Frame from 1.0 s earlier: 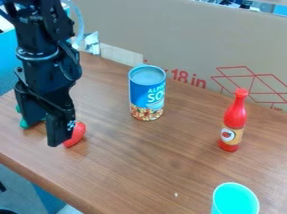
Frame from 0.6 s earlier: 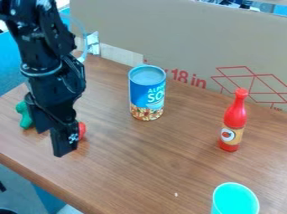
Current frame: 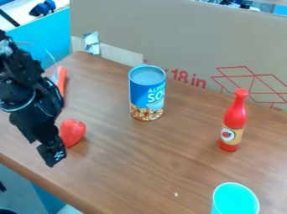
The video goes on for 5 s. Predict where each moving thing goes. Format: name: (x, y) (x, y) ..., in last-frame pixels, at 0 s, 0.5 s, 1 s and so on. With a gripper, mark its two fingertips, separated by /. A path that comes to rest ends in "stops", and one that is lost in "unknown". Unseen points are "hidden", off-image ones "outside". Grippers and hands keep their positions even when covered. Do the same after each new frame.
red toy strawberry: (73, 133) (73, 133) (73, 133) (73, 133) (73, 133) (71, 128) (72, 119) (98, 122) (141, 140) (175, 154) (176, 154)
black robot gripper: (34, 140)/(54, 164) (47, 131)/(70, 146) (37, 130)/(63, 143) (41, 135)/(67, 146) (48, 140)/(75, 149) (54, 136)/(77, 145) (56, 128)/(76, 137) (81, 129)/(99, 143) (123, 144)/(139, 162) (155, 156)/(170, 177) (148, 153)/(164, 176)

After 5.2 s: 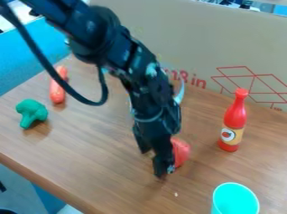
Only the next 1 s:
black robot gripper: (145, 151)/(161, 176) (93, 114)/(112, 132) (44, 92)/(67, 106)

